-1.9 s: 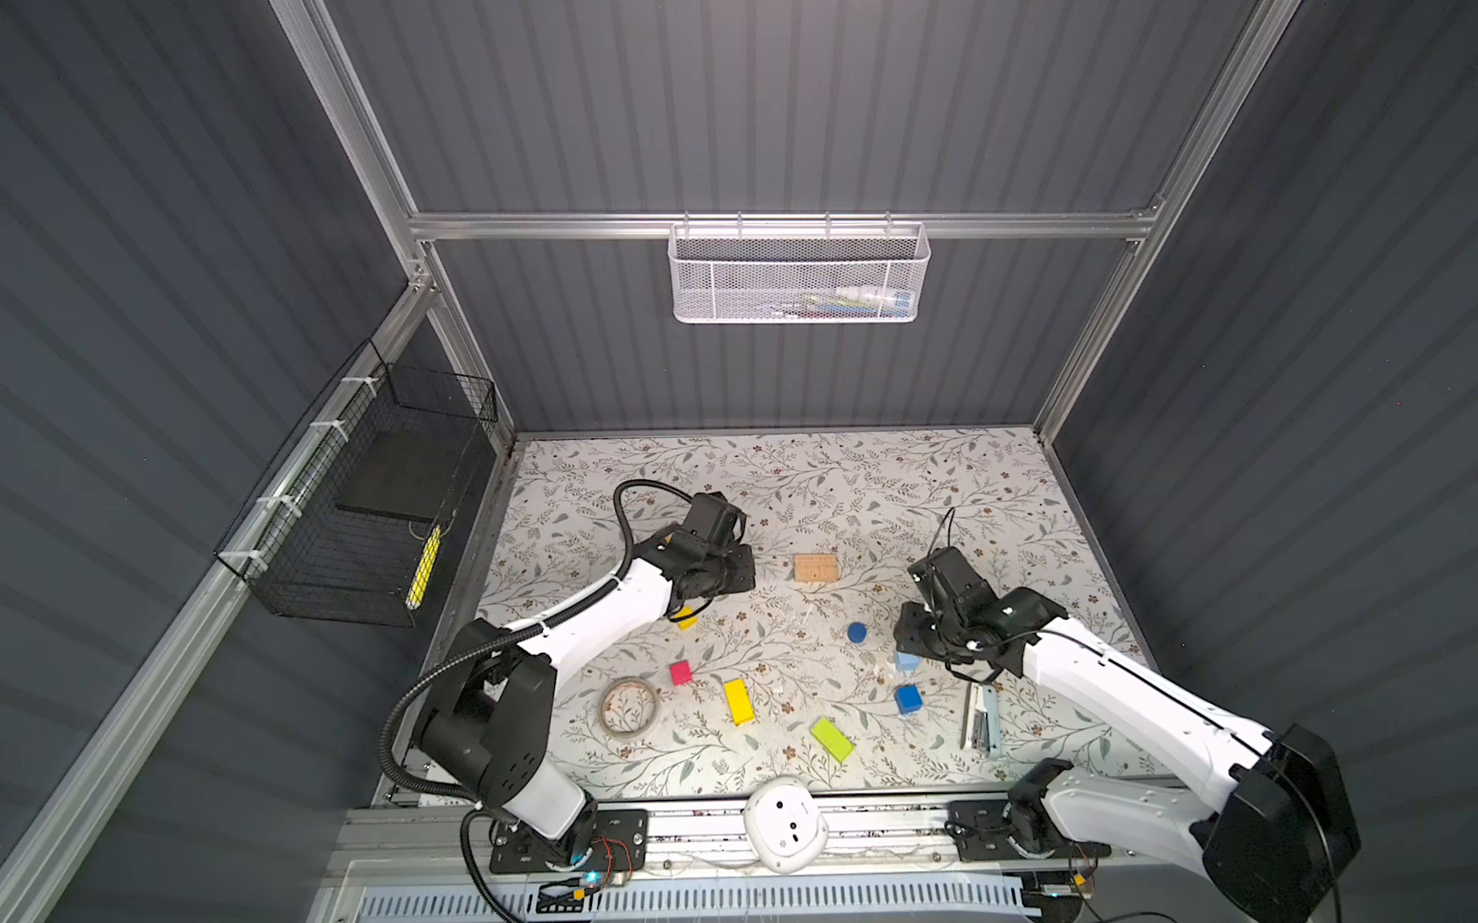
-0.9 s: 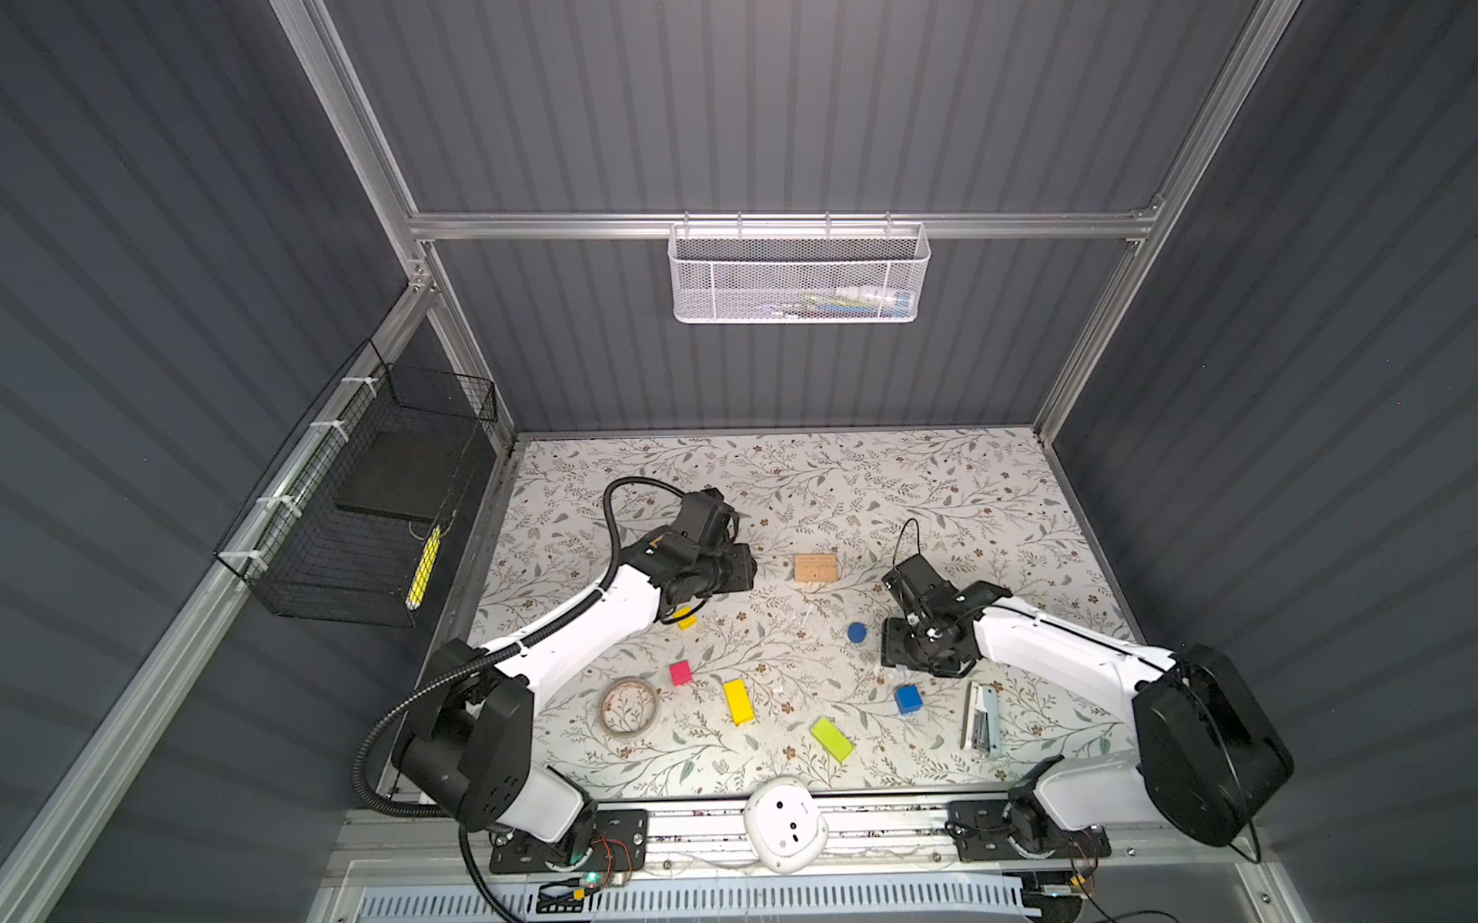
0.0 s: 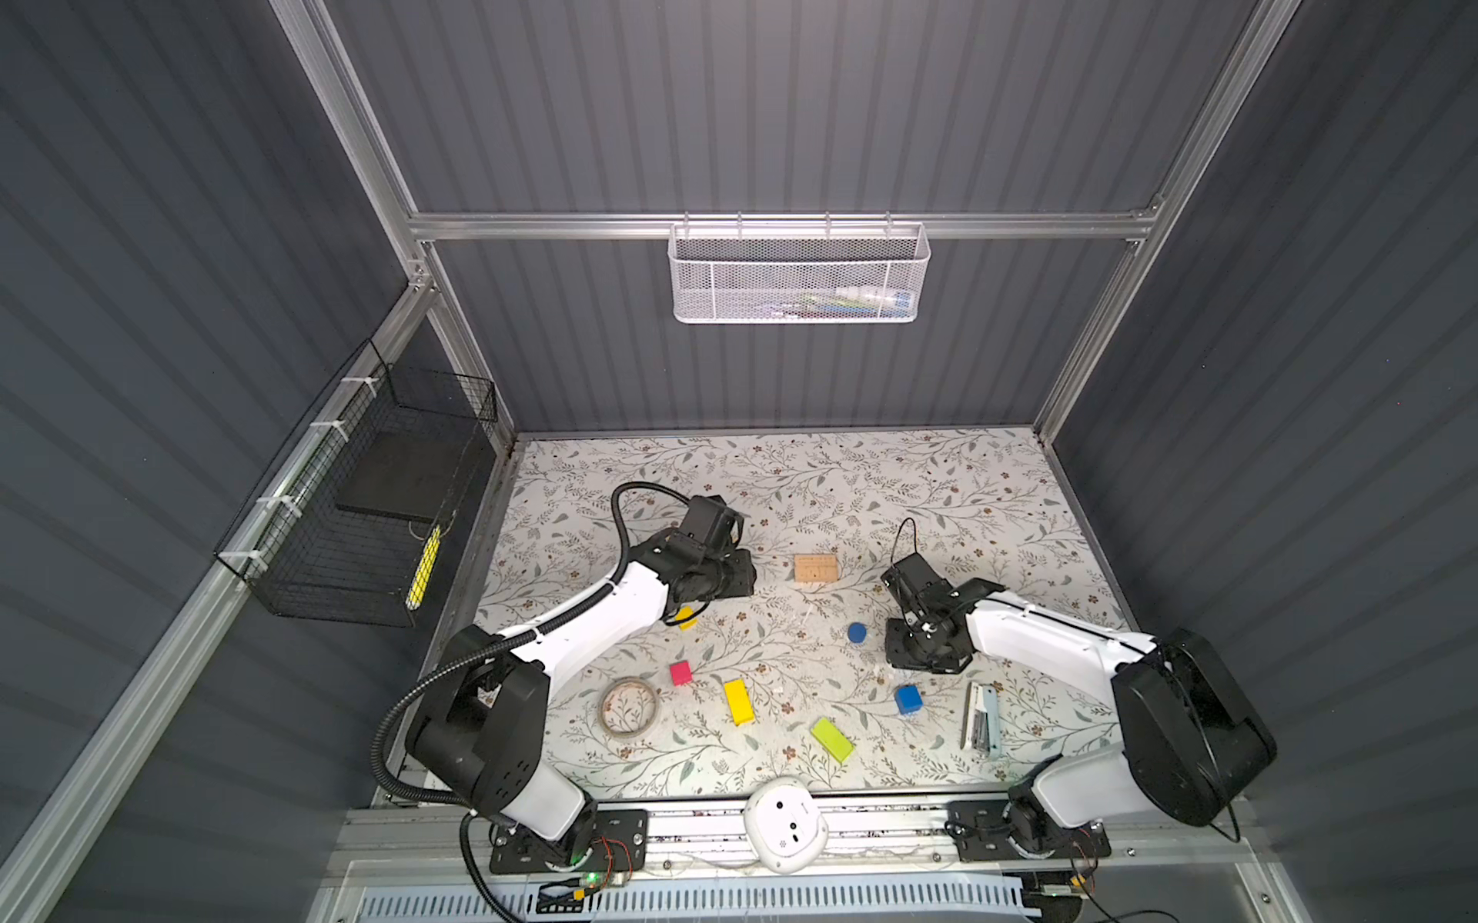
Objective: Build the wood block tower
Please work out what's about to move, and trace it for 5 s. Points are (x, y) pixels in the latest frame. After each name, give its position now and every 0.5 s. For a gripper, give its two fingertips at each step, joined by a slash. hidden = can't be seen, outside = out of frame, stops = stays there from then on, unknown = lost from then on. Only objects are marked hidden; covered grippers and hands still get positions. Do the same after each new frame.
robot's right gripper: (895, 657)/(914, 659) (879, 593)/(897, 595) (837, 549)/(854, 550) (814, 553)/(831, 553) (814, 561)/(831, 561) (816, 559)/(832, 559) (815, 559)/(832, 560) (816, 562)/(832, 563) (817, 562)/(833, 562) (813, 562)/(836, 563) (808, 564)/(847, 566)

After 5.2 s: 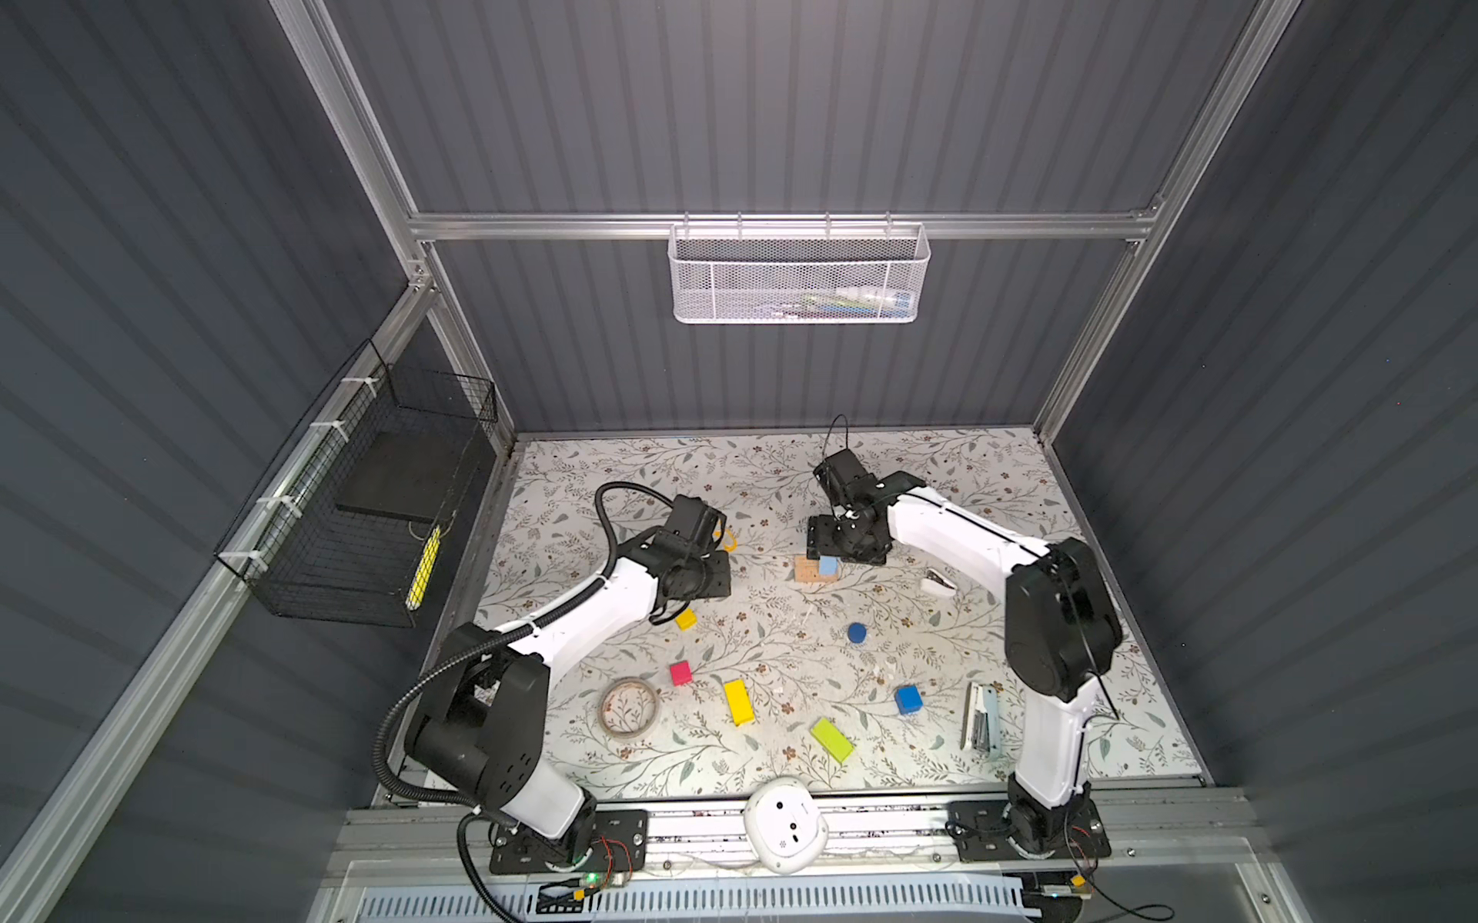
robot's left gripper: (701, 579)/(727, 576) (723, 566)/(757, 568) (783, 555)/(820, 573) (855, 618)/(889, 648) (882, 676)/(910, 719) (897, 677)/(918, 723) (901, 690)/(917, 727) (902, 693)/(916, 725) (905, 689)/(917, 714) stops
robot's right gripper: (811, 551)/(856, 555) (857, 505)/(906, 520) (924, 469)/(968, 496) (990, 503)/(1033, 541) (1032, 513)/(1072, 556) (1030, 518)/(1069, 561) (1024, 519)/(1061, 562) stops

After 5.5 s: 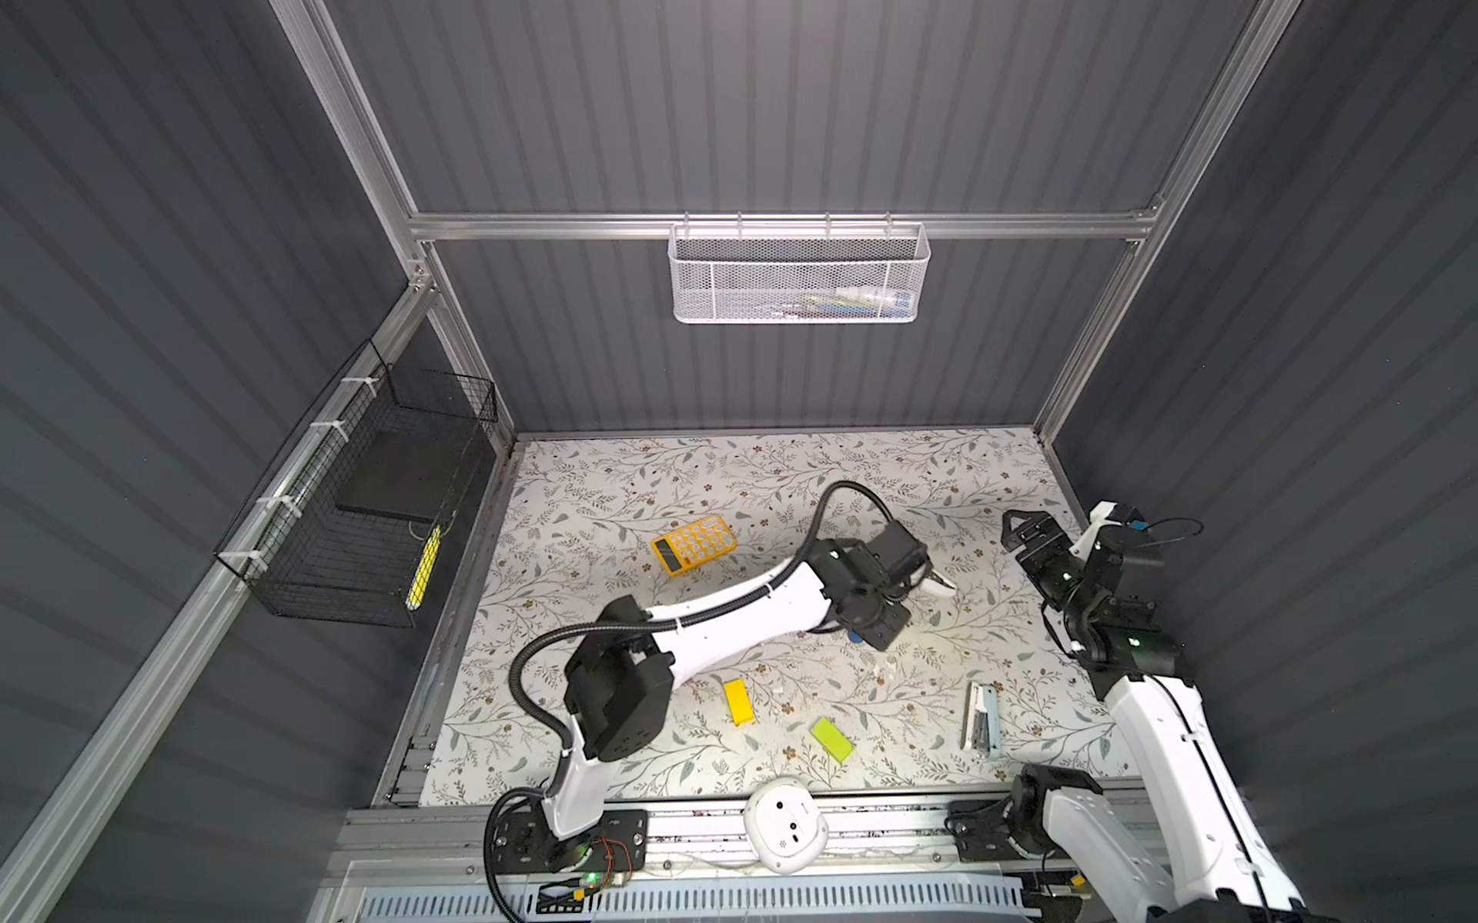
robot's left gripper: (872, 616)/(886, 627) (796, 572)/(812, 576) (786, 564)/(801, 564) (787, 560)/(802, 559) (791, 557)/(806, 556) stops
robot's right gripper: (1007, 514)/(1036, 552) (982, 510)/(1009, 546) (971, 509)/(997, 545) stops

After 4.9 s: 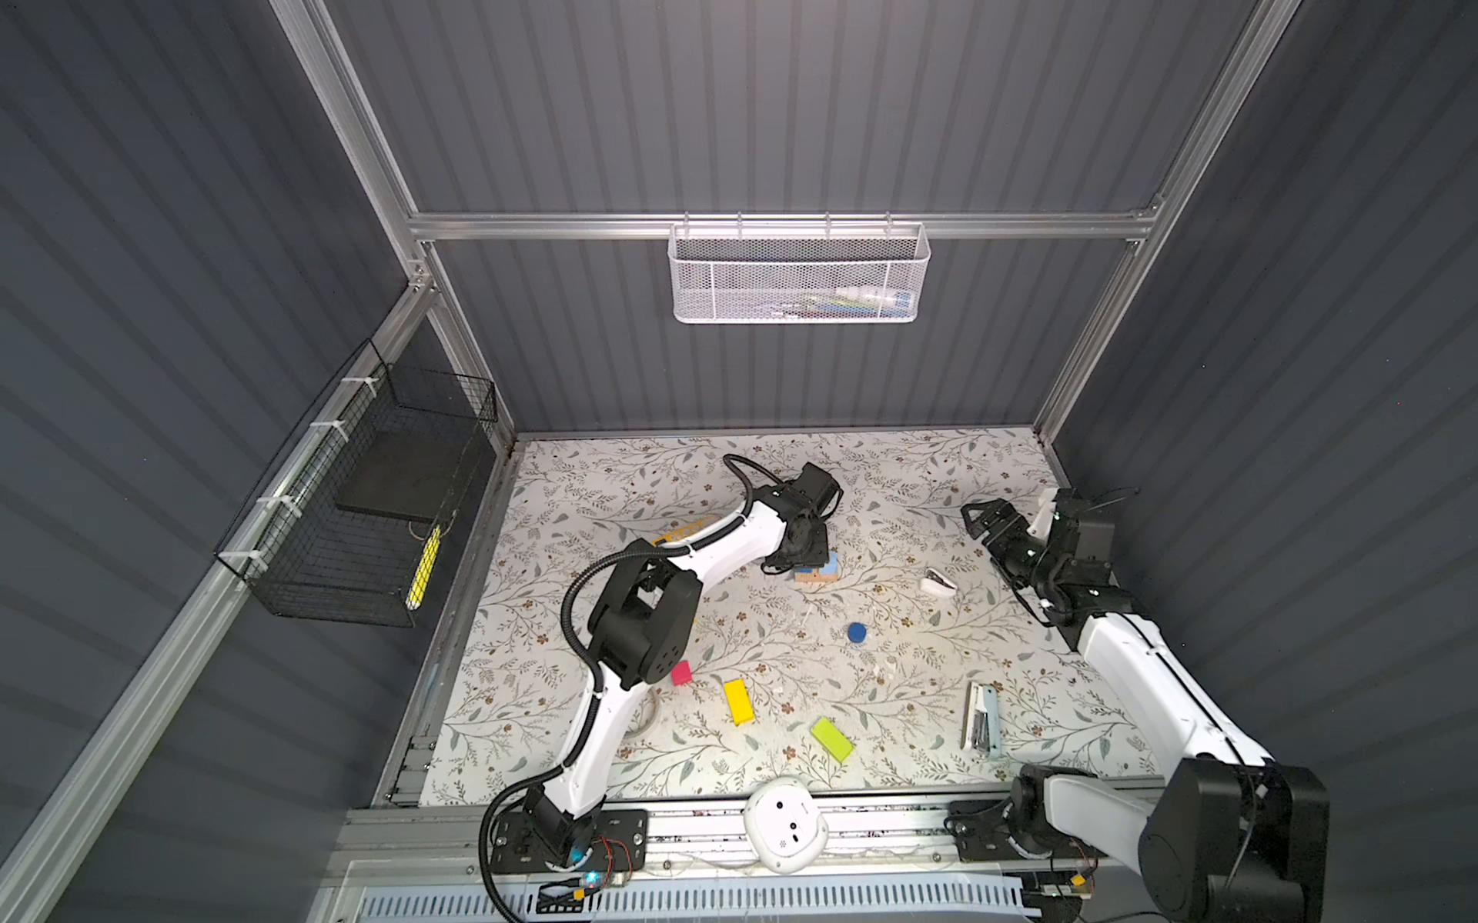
robot's right gripper: (963, 508)/(989, 544) (963, 509)/(989, 544) (952, 504)/(978, 537) (894, 501)/(922, 526) (855, 531)/(882, 549) (833, 537)/(856, 551) (828, 545)/(849, 558) (823, 547)/(842, 558) stops

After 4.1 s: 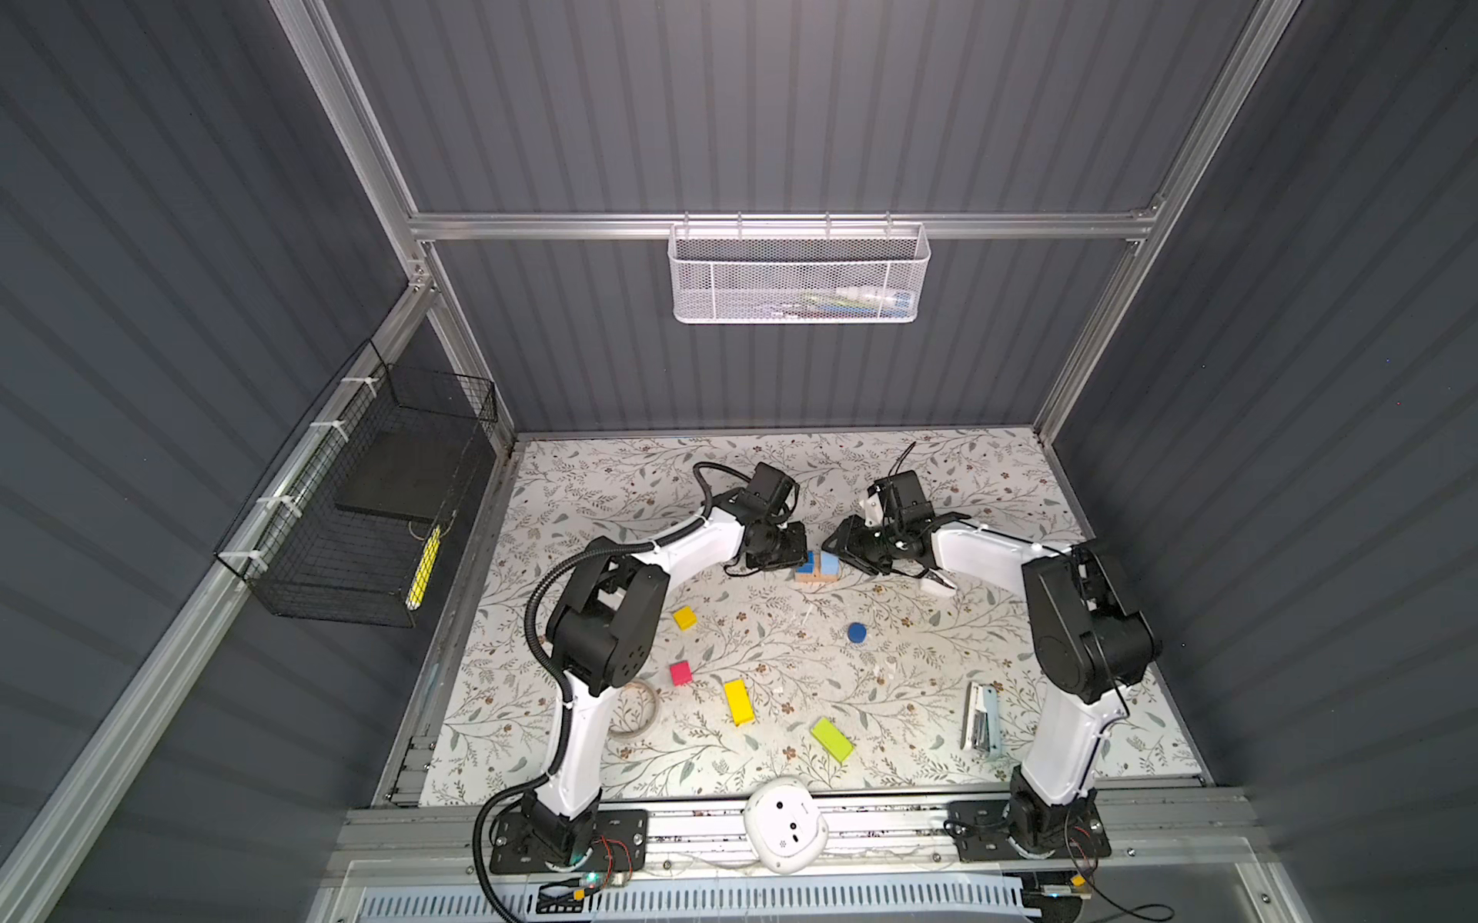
robot's left gripper: (792, 560)/(805, 557) (795, 559)/(807, 557) (797, 560)/(808, 557) (799, 560)/(808, 558) (798, 560)/(810, 558) (798, 560)/(810, 558) (792, 555)/(806, 553) (763, 562)/(783, 561) (721, 673)/(751, 675) (719, 692)/(757, 693) (719, 702)/(748, 703)
robot's right gripper: (821, 546)/(838, 557) (821, 549)/(836, 558) (821, 550)/(835, 558) (820, 552)/(833, 560) (820, 552)/(832, 560) (819, 552)/(834, 561) (829, 535)/(848, 546) (845, 520)/(865, 530) (863, 522)/(885, 532) stops

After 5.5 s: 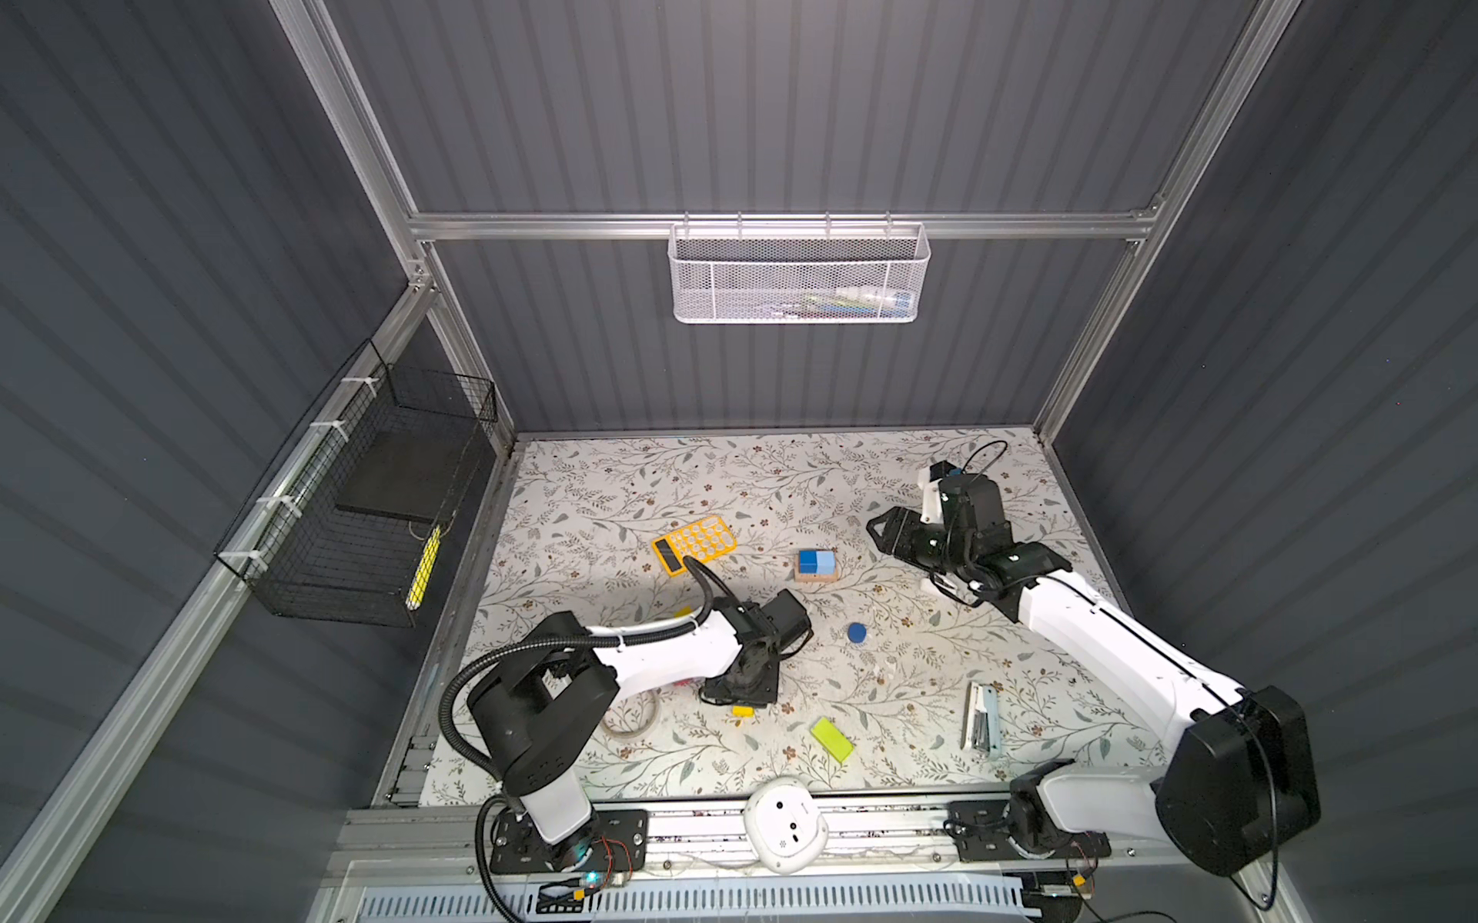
yellow rectangular block: (741, 697) (794, 648) hidden hidden hidden hidden hidden (887, 614) stops
robot's left gripper: (736, 697)/(754, 699) (790, 645)/(806, 652) (850, 595)/(864, 606) (873, 590)/(883, 603) (878, 604)/(885, 618) (884, 605)/(891, 619) (881, 593)/(898, 631) (891, 545)/(915, 587) (807, 488)/(848, 509) (761, 501)/(807, 508) (745, 517)/(790, 523)
robot's right gripper: (867, 525)/(890, 535) (905, 523)/(929, 534) (954, 524)/(978, 535) (968, 531)/(994, 544) (962, 532)/(989, 545) (962, 533)/(988, 545) (961, 533)/(989, 547) (963, 526)/(992, 540) (934, 538)/(973, 553) (881, 590)/(927, 596) (868, 601)/(915, 599)

